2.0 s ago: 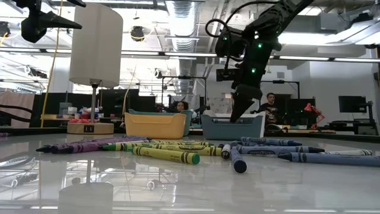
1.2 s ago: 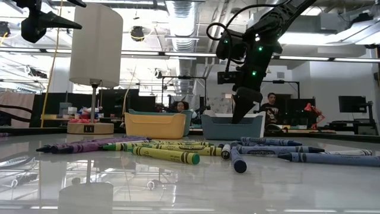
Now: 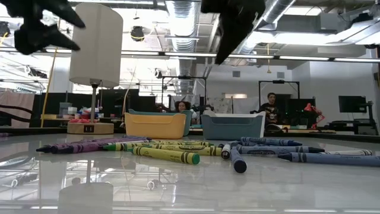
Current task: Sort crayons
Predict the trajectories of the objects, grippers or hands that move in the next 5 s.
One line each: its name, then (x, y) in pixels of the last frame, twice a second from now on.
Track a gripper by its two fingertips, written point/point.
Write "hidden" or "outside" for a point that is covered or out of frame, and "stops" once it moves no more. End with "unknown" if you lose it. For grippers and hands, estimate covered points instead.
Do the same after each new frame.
white crayon: hidden hidden hidden hidden hidden hidden hidden hidden (126, 130) (159, 87) hidden
purple crayon: (84, 147) (84, 147) (84, 147) (84, 147) (84, 147) (84, 147) (84, 147) (77, 146) (65, 144) (55, 143) (55, 143)
purple crayon: (68, 146) (68, 146) (68, 146) (68, 146) (68, 146) (68, 146) (68, 146) (45, 146) (14, 146) hidden hidden
robot's left gripper: (82, 48)/(86, 27) (99, 85)/(114, 65) (132, 108)/(151, 99) (125, 132)/(144, 129) (129, 131)/(144, 128) (134, 128)/(148, 125) (129, 136)/(142, 135) (120, 147)/(128, 148) (138, 139)/(139, 139) (177, 41)/(177, 41) outside
robot's right gripper: (220, 60)/(219, 61) (233, 26)/(233, 27) (244, 25)/(244, 26) (251, 15)/(251, 16) (252, 14)/(252, 15) (253, 14)/(252, 15) (253, 14)/(252, 15) (253, 14)/(253, 15) (251, 3)/(251, 5) outside outside

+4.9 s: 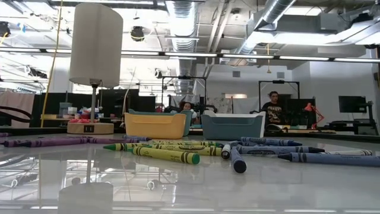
white crayon: hidden hidden hidden hidden hidden hidden hidden hidden hidden (223, 72) (226, 88)
robot's left gripper: outside outside outside outside outside outside outside outside outside (148, 20)/(154, 12) (136, 33)/(142, 23)
robot's right gripper: outside outside outside outside outside outside outside outside (207, 8)/(207, 8) (211, 78)/(211, 78) (213, 91)/(213, 91)

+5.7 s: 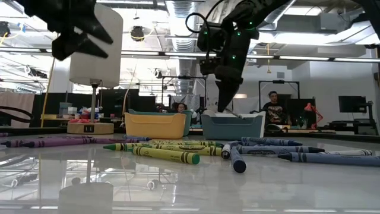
robot's left gripper: (109, 56)/(113, 43) (65, 104)/(76, 98) (40, 108)/(44, 109) outside outside outside (38, 103)/(38, 103) (59, 87)/(59, 87) (51, 118)/(51, 118) (28, 127)/(28, 127) (13, 113)/(13, 113)
robot's right gripper: (220, 112)/(220, 112) (219, 110)/(221, 110) (218, 98)/(220, 98) (218, 93)/(220, 94) (218, 93)/(219, 94) (218, 93)/(219, 94) (183, 68)/(185, 72) (176, 61)/(178, 66) (175, 58)/(177, 64) (175, 59)/(177, 64) (179, 62)/(181, 67)

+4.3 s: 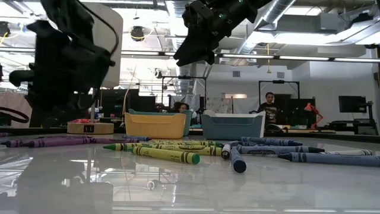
robot's left gripper: (38, 124)/(38, 124) (15, 116)/(15, 116) (4, 122)/(4, 122) outside outside (47, 131)/(47, 131) (104, 50)/(104, 50) (27, 18)/(25, 15) (6, 82)/outside outside outside
robot's right gripper: (175, 58)/(177, 64) (177, 60)/(179, 66) (180, 63)/(181, 68) (180, 64)/(182, 68) (181, 65)/(182, 69) (182, 66)/(183, 71) (184, 51)/(185, 56) (182, 36)/(181, 43) stops

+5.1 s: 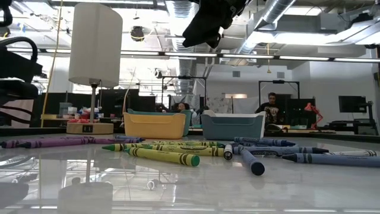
purple crayon: hidden hidden (80, 80) hidden hidden hidden hidden hidden hidden hidden (185, 97)
robot's left gripper: outside outside (53, 107)/(53, 107) (126, 9)/(126, 9) outside outside outside outside (165, 1)/outside (150, 11)/(157, 3) (141, 5)/outside
robot's right gripper: (185, 36)/(184, 44) (185, 36)/(184, 44) (185, 19)/(185, 27) outside outside outside outside outside (182, 16)/(183, 16) (203, 61)/(203, 61) (187, 94)/(187, 94)

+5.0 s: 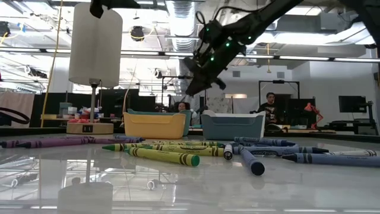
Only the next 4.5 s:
robot's left gripper: (141, 5)/outside (139, 11)/(145, 3) (137, 17)/(143, 8) (93, 72)/(99, 64) outside/(3, 100) outside outside (68, 70)/(68, 70) (130, 1)/(130, 0) outside
robot's right gripper: (187, 94)/(187, 94) (174, 103)/(175, 103) (174, 108)/(178, 109) (184, 60)/(188, 63) (212, 21)/(216, 24) (213, 25)/(217, 28) (209, 21)/(213, 24) (205, 5)/(208, 9) outside outside

